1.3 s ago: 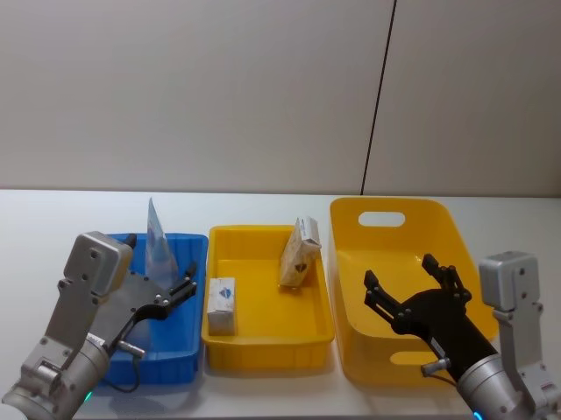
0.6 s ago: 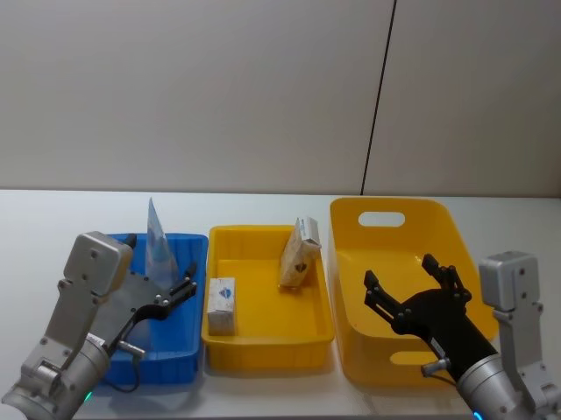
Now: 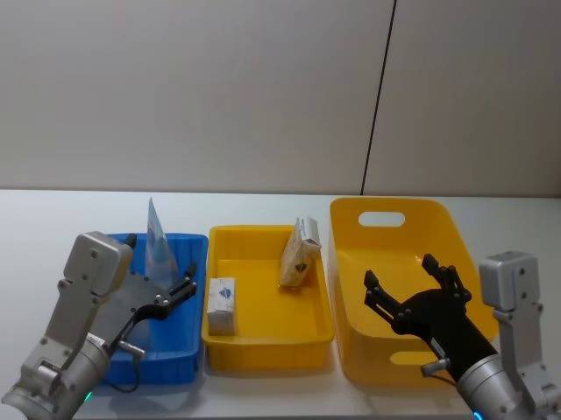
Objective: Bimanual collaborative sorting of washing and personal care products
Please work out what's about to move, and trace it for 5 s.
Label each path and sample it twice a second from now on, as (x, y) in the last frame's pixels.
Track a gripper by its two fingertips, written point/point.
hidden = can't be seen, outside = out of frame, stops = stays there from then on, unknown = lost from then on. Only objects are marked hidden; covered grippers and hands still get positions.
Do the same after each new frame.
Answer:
robot's right gripper: (368, 274)/(424, 257) (364, 274)/(420, 257) (324, 269)/(375, 256) (255, 278)/(302, 269) (217, 298)/(265, 284) (209, 310)/(257, 289) (208, 311)/(255, 285) (202, 304)/(249, 279) (202, 302)/(250, 282) (197, 306)/(246, 289) (195, 298)/(244, 280)

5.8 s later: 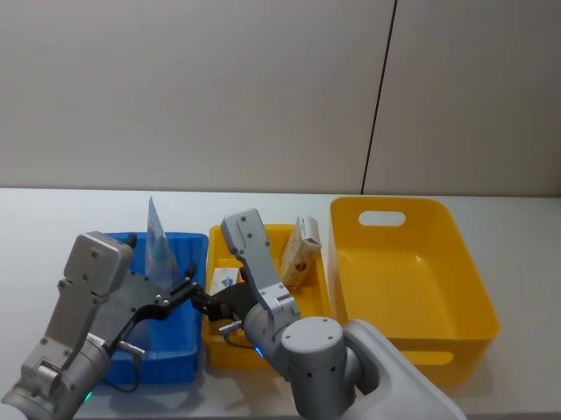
white soap box with blue logo: (224, 296) (227, 296) (229, 295) (229, 295) (229, 295) (246, 267) (273, 224) (354, 186) (406, 187) (409, 203) (387, 261)
robot's right gripper: (195, 288)/(239, 270) (206, 283)/(228, 273) (212, 280)/(222, 276) (213, 280)/(222, 276) (213, 280)/(223, 276) (222, 263)/(231, 258) (255, 204)/(265, 198) (337, 164)/(347, 157) (389, 161)/(400, 156) (396, 174)/(407, 170) (388, 183)/(414, 175)

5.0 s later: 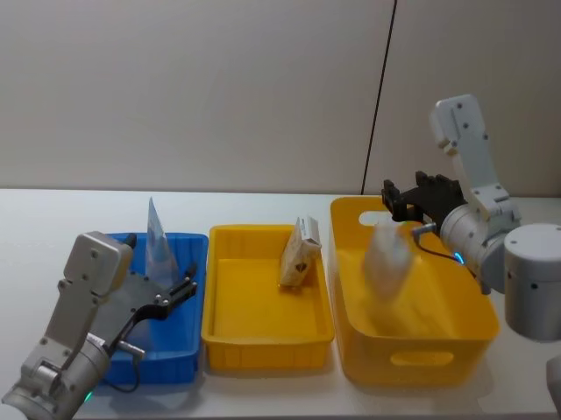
white soap box with blue logo: (387, 261) (363, 300) stops
blue and white cleanser tube: (129, 301) (129, 301) (129, 301) (129, 301) (129, 301) (129, 301) (131, 300) (137, 298) (146, 294) (146, 294) (152, 286)
robot's left gripper: (136, 238)/(192, 267) (136, 236)/(193, 264) (118, 221)/(177, 244) (92, 239)/(151, 253) (78, 267)/(138, 278) (96, 278)/(153, 289) (114, 277)/(170, 289) (125, 276)/(170, 285) (139, 278)/(159, 283) stops
robot's right gripper: (388, 183)/(414, 175) (376, 189)/(427, 174) stops

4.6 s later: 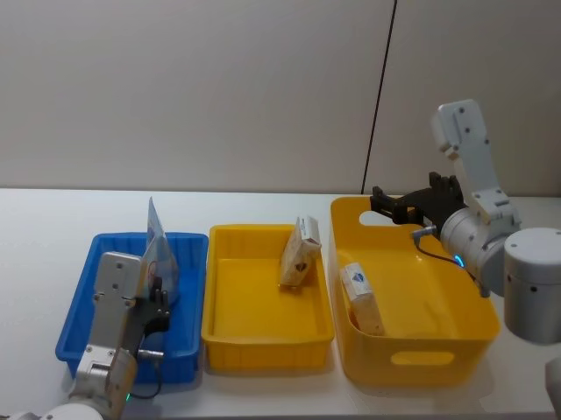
blue and white cleanser tube: (146, 294) (153, 283) (160, 273) (160, 258) (130, 229) (113, 202) (152, 171) (196, 135) (220, 116) (232, 119) (240, 123)
robot's left gripper: (142, 279)/(156, 282) (142, 279)/(156, 282) (150, 270)/(164, 274) (161, 241)/(174, 244) (113, 211)/(128, 212) (94, 185)/(110, 185) (138, 152)/(154, 151) (187, 115)/(203, 115) (208, 97)/(224, 98) (224, 102)/(240, 103) (230, 106)/(246, 107)
robot's right gripper: (375, 190)/(429, 175) (375, 190)/(429, 175) (375, 190)/(429, 175) (375, 190)/(429, 175) (375, 190)/(429, 175) (370, 187)/(423, 171) (344, 173)/(394, 151) (311, 166)/(357, 138) (295, 180)/(339, 144) (274, 179)/(313, 134) (257, 180)/(294, 131)

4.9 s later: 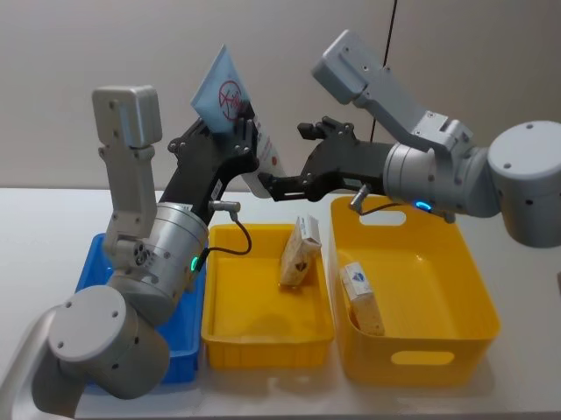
blue and white cleanser tube: (239, 123) (243, 121) (247, 118) (249, 117) (250, 117) (250, 117) (245, 120) (263, 113) (308, 120) (359, 140) (410, 161)
robot's left gripper: (229, 106)/(245, 107) (234, 106)/(250, 107) (241, 102)/(257, 103) (243, 101)/(260, 102) (244, 101)/(260, 102) (244, 100)/(262, 102) (232, 96)/(280, 101) (223, 97)/(289, 103) stops
robot's right gripper: (261, 179)/(298, 130) (245, 185)/(280, 136) (231, 183)/(266, 134) (230, 177)/(259, 137) (235, 168)/(252, 144) (235, 167)/(251, 145) (238, 166)/(250, 148) (251, 158)/(262, 143) (313, 139)/(324, 127) (374, 151)/(386, 142) (402, 192)/(414, 185)

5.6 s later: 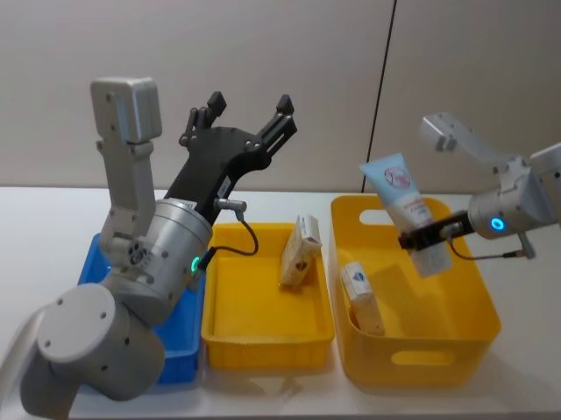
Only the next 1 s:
blue and white cleanser tube: (409, 214) (404, 219) (401, 273)
robot's right gripper: (402, 241)/(412, 236) (395, 244)/(405, 240) (383, 248)/(410, 237)

